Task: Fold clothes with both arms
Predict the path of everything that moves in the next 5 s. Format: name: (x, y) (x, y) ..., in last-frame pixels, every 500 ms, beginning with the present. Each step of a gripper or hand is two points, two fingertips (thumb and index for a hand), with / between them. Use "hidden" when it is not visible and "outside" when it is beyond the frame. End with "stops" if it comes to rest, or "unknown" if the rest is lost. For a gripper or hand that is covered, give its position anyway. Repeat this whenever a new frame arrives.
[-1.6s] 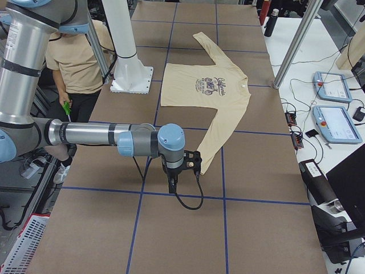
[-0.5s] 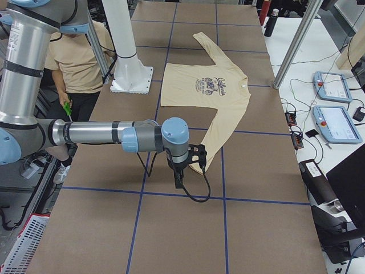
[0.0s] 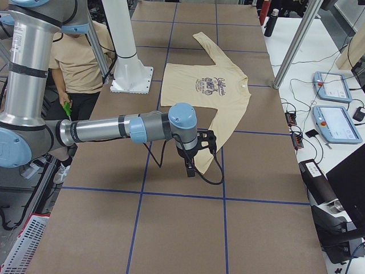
robot's right gripper: (189, 156)/(191, 175) (195, 148)/(199, 167) (202, 145)/(206, 164) (200, 145)/(203, 163) (204, 154)/(206, 171) (203, 160)/(204, 175) (202, 164)/(204, 177) (202, 166)/(203, 177) (203, 167)/(204, 176) (204, 170)/(204, 170) (209, 151)/(209, 152)

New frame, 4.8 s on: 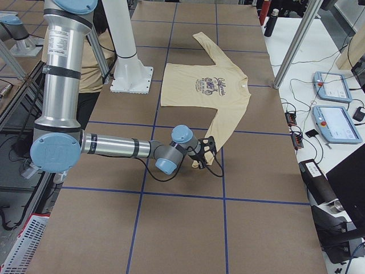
yellow long-sleeve shirt: (211, 91) (210, 89) (209, 86) (208, 84) stops
robot's left gripper: outside outside outside outside outside outside outside outside (216, 11)/(211, 16) (211, 20)/(206, 25) (207, 26)/(205, 30)
robot's right gripper: (206, 162)/(206, 163) (215, 128)/(215, 128) (227, 85)/(227, 85) (235, 63)/(235, 63) (231, 55)/(231, 55) (229, 51)/(228, 52) (230, 40)/(225, 47) (232, 49)/(228, 57) (223, 71)/(223, 81) (210, 100)/(213, 112) (197, 130)/(202, 145)

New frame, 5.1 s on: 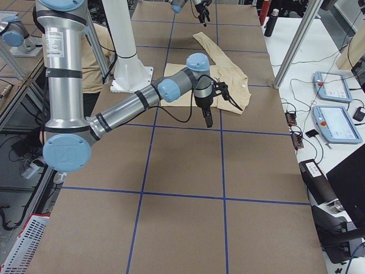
robot's left gripper: (206, 27)/(205, 31) (204, 30)/(203, 33) (203, 31)/(202, 34) (203, 32)/(201, 35) (202, 33)/(201, 35) (202, 34)/(201, 35) (200, 34)/(200, 34) (201, 34)/(201, 34) (212, 37)/(212, 37) (220, 42)/(220, 42) (227, 61)/(227, 61)

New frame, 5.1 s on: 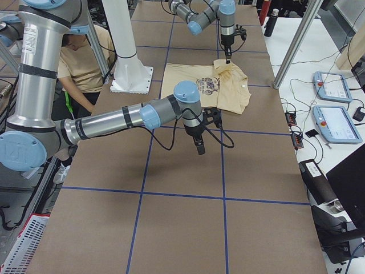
robot's left gripper: (227, 63)/(227, 63) (230, 78)/(230, 78) (228, 79)/(230, 84) (224, 70)/(223, 77) (212, 53)/(208, 58) (201, 43)/(196, 48) (182, 52)/(179, 57) (173, 58)/(170, 63) (172, 61)/(170, 65) (170, 63)/(168, 66) (169, 64)/(168, 67)
robot's right gripper: (197, 137)/(202, 153) (197, 138)/(201, 154) (198, 138)/(202, 154) (200, 127)/(204, 143) (196, 109)/(197, 124) (183, 96)/(181, 109) (171, 94)/(168, 106) stops

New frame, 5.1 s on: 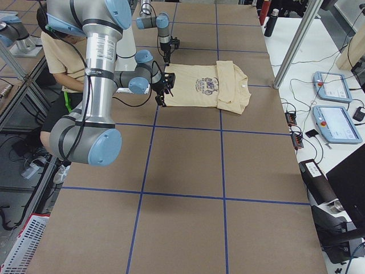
yellow long-sleeve shirt: (206, 86) (206, 86) (206, 86) (206, 86) (206, 86) (206, 86) (206, 86) (206, 86) (206, 86) (198, 82) (187, 78)
green-handled reacher tool: (70, 112) (70, 112) (70, 112) (71, 114) (72, 116) (69, 116) (67, 115) (64, 114) (62, 113) (63, 108) (66, 101)
hand on the left: outside outside outside outside (67, 101)/(64, 109) (63, 100)/(63, 109) (58, 98)/(59, 107) (53, 95)/(54, 104) (47, 91)/(49, 101) (48, 91)/(50, 98) (50, 90)/(51, 96)
hand on the right: outside outside outside outside outside (88, 91)/(90, 95) (85, 94)/(87, 98) (80, 99)/(82, 103) (74, 104)/(76, 108) (67, 99)/(69, 104) (60, 92)/(61, 99)
robot's left gripper: (169, 64)/(168, 67) (168, 65)/(168, 65) (168, 64)/(168, 64) (168, 64)/(168, 64) (168, 64)/(168, 64) (168, 64)/(168, 64) (168, 64)/(168, 64) (168, 64)/(168, 64) (168, 63)/(168, 63) (166, 57)/(166, 57) (150, 41)/(150, 41)
robot's right gripper: (168, 95)/(165, 107) (168, 95)/(165, 106) (169, 95)/(166, 107) (167, 97)/(164, 107) (164, 100)/(163, 105) (165, 102)/(164, 107) (165, 103)/(164, 107) (165, 103)/(164, 107) (164, 103)/(164, 103) (164, 93)/(164, 93) (148, 75)/(148, 75)

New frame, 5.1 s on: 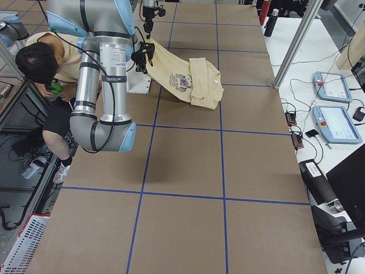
yellow long-sleeve shirt: (186, 77) (189, 79) (193, 80) (195, 81) (197, 82) stops
hand on the left: (50, 90)/(51, 96) (52, 89)/(52, 95) (54, 87)/(52, 93) (56, 87)/(54, 93) (57, 88)/(57, 95) (59, 88)/(60, 96) (66, 87)/(68, 94) stops
hand on the right: (59, 91)/(60, 98) (59, 88)/(59, 94) (58, 84)/(57, 90) (58, 82)/(56, 88) (58, 82)/(56, 88) (59, 82)/(57, 87) (61, 80)/(58, 85) stops
robot's left gripper: (149, 40)/(149, 40) (153, 46)/(153, 46) (174, 48)/(174, 48) (190, 41)/(190, 41) (201, 49)/(201, 49) (208, 54)/(208, 54) (211, 53)/(211, 53) (215, 47)/(214, 51) (208, 43)/(206, 50) (192, 52)/(190, 57) (181, 60)/(179, 63)
robot's right gripper: (146, 74)/(146, 74) (155, 78)/(155, 79) (178, 80)/(178, 80) (195, 79)/(195, 79) (208, 84)/(208, 84) (216, 88)/(216, 88) (220, 89)/(219, 92) (221, 84)/(218, 93) (218, 86)/(216, 97) (214, 97)/(215, 110) (215, 100)/(215, 112)

